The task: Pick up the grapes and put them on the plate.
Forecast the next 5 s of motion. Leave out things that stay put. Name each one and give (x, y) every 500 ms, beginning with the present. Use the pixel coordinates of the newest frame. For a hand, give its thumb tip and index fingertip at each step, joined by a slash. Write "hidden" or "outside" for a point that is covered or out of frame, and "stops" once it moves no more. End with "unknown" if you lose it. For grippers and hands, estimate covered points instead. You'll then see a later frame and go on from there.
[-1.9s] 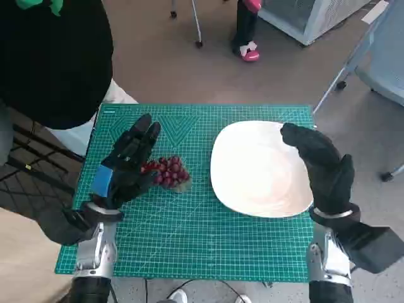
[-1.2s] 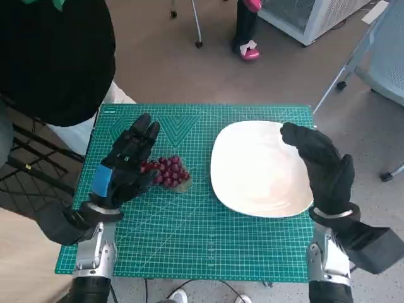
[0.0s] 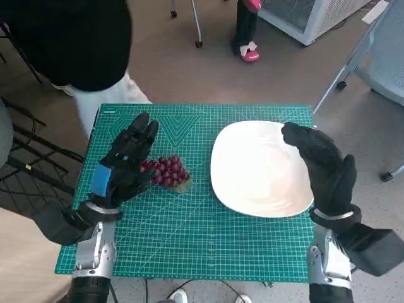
bunch of red grapes: (158, 173) (158, 173) (158, 173) (158, 173) (158, 173) (158, 171) (159, 169) (159, 168) (159, 165) (160, 162) (160, 161)
left black-gloved robot hand: (154, 170)/(156, 122) (154, 172)/(148, 116) (158, 181)/(153, 120) (164, 192)/(166, 130) (165, 187)/(171, 135) (164, 181)/(172, 139) (163, 177)/(171, 142) (162, 175)/(172, 143) (162, 172)/(173, 144) (163, 170)/(175, 143) (163, 170)/(176, 142)
human hand on the left: outside (64, 27)/(63, 34) (72, 34)/(76, 41) (101, 44)/(107, 50) (153, 39)/(153, 45) (191, 32)/(189, 38) (214, 22)/(214, 28) (235, 12)/(233, 19) (240, 10)/(236, 17) (244, 20)/(241, 27) (250, 27)/(248, 34)
human hand on the right: outside (120, 37)/(129, 51) (164, 40)/(174, 52) (223, 51)/(230, 60) (275, 63)/(280, 73) (297, 67)/(300, 77) (303, 60)/(306, 69) (320, 52)/(324, 61) (325, 61)/(327, 69) (327, 75)/(325, 86) (337, 88)/(336, 98)

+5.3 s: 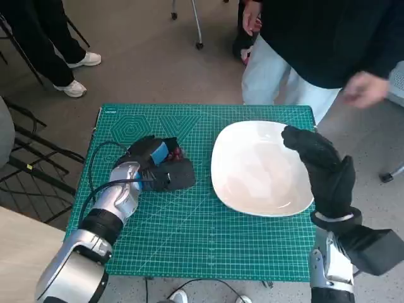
bunch of red grapes: (160, 161) (159, 161) (159, 157) (161, 147) (163, 139) (181, 139) (224, 138) (254, 141) (267, 144) (267, 149) (267, 162)
left black-gloved robot hand: (163, 170)/(176, 142) (161, 170)/(174, 141) (160, 166)/(174, 136) (160, 158)/(178, 124) (162, 152)/(182, 117) (180, 152)/(199, 117) (222, 149)/(245, 115) (250, 152)/(279, 120) (263, 155)/(293, 124) (264, 159)/(293, 130) (266, 164)/(293, 135)
right black-gloved robot hand: (348, 157)/(285, 129) (346, 156)/(284, 128) (347, 154)/(284, 126) (345, 154)/(282, 125) (343, 154)/(281, 125) (351, 157)/(287, 125) (368, 165)/(301, 130) (387, 175)/(318, 135) (394, 182)/(326, 138) (394, 185)/(327, 139) (393, 186)/(325, 139)
human hand on the left: (253, 28)/(251, 35) (259, 24)/(257, 31) (263, 20)/(261, 27) outside outside (271, 15)/(267, 22) (264, 18)/(261, 24) (260, 16)/(259, 23) (261, 12)/(259, 19) outside outside

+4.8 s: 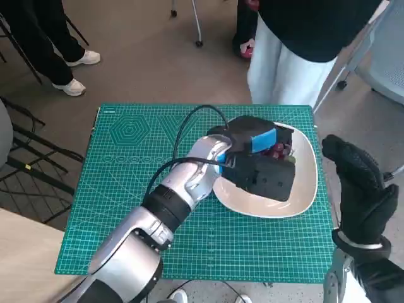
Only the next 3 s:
bunch of red grapes: (266, 152) (268, 177) stops
left black-gloved robot hand: (263, 162)/(292, 134) (270, 168)/(295, 136) (271, 161)/(297, 119) (230, 152)/(240, 110) (188, 143)/(182, 101) (171, 155)/(167, 112) (162, 163)/(160, 120)
right black-gloved robot hand: (394, 186)/(326, 139) (391, 186)/(324, 139) (388, 183)/(322, 139) (380, 176)/(314, 134) (372, 170)/(306, 129) (367, 164)/(300, 127) (363, 161)/(296, 126)

